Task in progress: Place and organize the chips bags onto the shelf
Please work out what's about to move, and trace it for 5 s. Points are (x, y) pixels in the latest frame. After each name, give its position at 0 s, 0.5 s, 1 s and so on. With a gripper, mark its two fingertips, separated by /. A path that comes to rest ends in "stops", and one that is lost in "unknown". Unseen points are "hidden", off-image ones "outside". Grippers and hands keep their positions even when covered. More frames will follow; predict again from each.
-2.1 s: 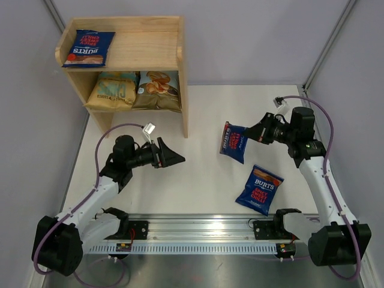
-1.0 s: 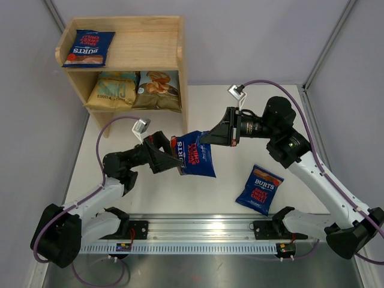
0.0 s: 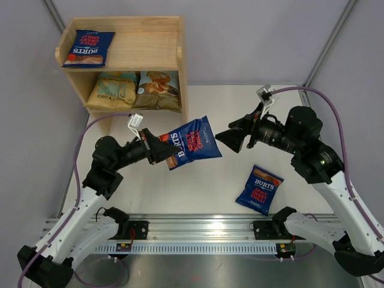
blue Burts chips bag: (190, 143) (161, 95) (135, 55) (127, 42) (125, 44) (125, 41) (126, 45) stops
robot's left gripper: (180, 147)/(180, 147) (150, 103)/(151, 103) (120, 57)/(120, 56) (118, 48)/(120, 45) (119, 49)/(121, 41) (118, 46)/(118, 45) (115, 53)/(117, 46) (99, 58)/(109, 32) (88, 64)/(105, 46) (136, 139)/(155, 135) (135, 152)/(155, 152)
robot's right gripper: (217, 135)/(229, 125) (230, 138)/(248, 130) (233, 142)/(251, 136) (230, 145)/(247, 140) (229, 146)/(246, 141) (230, 146)/(247, 141) (230, 148)/(247, 143) (230, 146)/(250, 143) (253, 139)/(273, 145) (266, 156)/(284, 169) (270, 173)/(282, 191)

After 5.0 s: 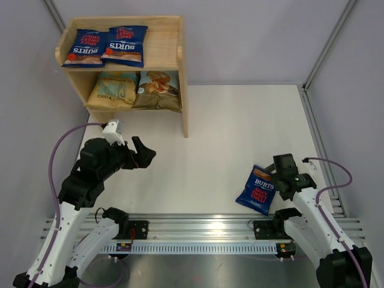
blue Burts chips bag: (260, 190) (252, 185) (247, 180) (240, 166) (235, 162) (226, 158) (214, 164) (214, 174) (216, 177) (222, 178) (227, 162)
robot's left gripper: (135, 152)/(155, 152) (138, 153)/(157, 154) (160, 161)/(176, 161) (207, 166)/(219, 173) (227, 163)/(236, 167) (222, 162)/(222, 162) (209, 172)/(209, 172) (211, 181)/(211, 181) (213, 182)/(213, 182) (220, 182)/(220, 182) (219, 155)/(212, 169)
robot's right gripper: (270, 173)/(282, 191) (265, 178)/(267, 182) (259, 173)/(259, 174) (251, 158)/(251, 158) (249, 153)/(250, 153) (248, 147)/(252, 156) (232, 158)/(239, 158) (231, 160)/(235, 161) (232, 161)/(235, 162) (235, 164)/(234, 163) (244, 153)/(244, 152)

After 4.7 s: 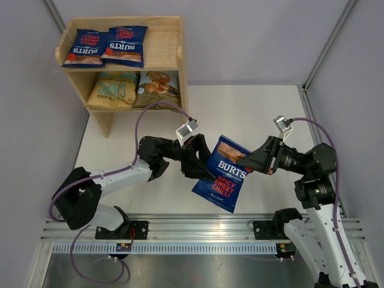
blue Burts chips bag: (224, 174) (230, 151) (235, 135) (236, 131) (234, 133) (187, 100) (157, 70) (146, 45) (154, 40) (158, 42) (158, 44)
robot's left gripper: (222, 169)/(216, 177) (212, 150)/(206, 165) (213, 145)/(208, 165) (218, 138)/(218, 152) (223, 145)/(222, 148) (195, 130)/(196, 132) (125, 74)/(125, 73) (149, 56)/(150, 54) (161, 53)/(162, 50) (160, 57)/(167, 43) (145, 62)/(154, 50)
robot's right gripper: (237, 161)/(237, 160) (249, 142)/(249, 141) (256, 125)/(256, 124) (260, 127)/(259, 126) (256, 127)/(256, 126) (275, 123)/(284, 118) (270, 132)/(282, 135) (273, 136)/(284, 140) (272, 138)/(283, 142) (272, 141)/(282, 144) (271, 142)/(281, 146)

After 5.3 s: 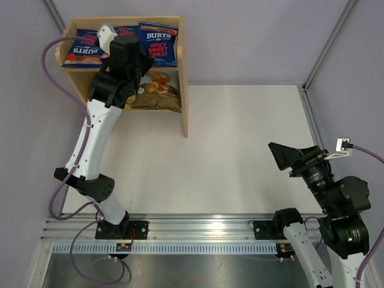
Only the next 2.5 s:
robot's left gripper: (145, 58)/(147, 55) (147, 51)/(148, 50) (130, 57)/(144, 41) (100, 70)/(124, 57) (94, 144)/(120, 141) (90, 166)/(116, 165)
robot's right gripper: (271, 142)/(281, 146) (271, 143)/(281, 146) (264, 142)/(276, 146) (262, 142)/(282, 146) (272, 148)/(296, 148) (273, 148)/(298, 150)

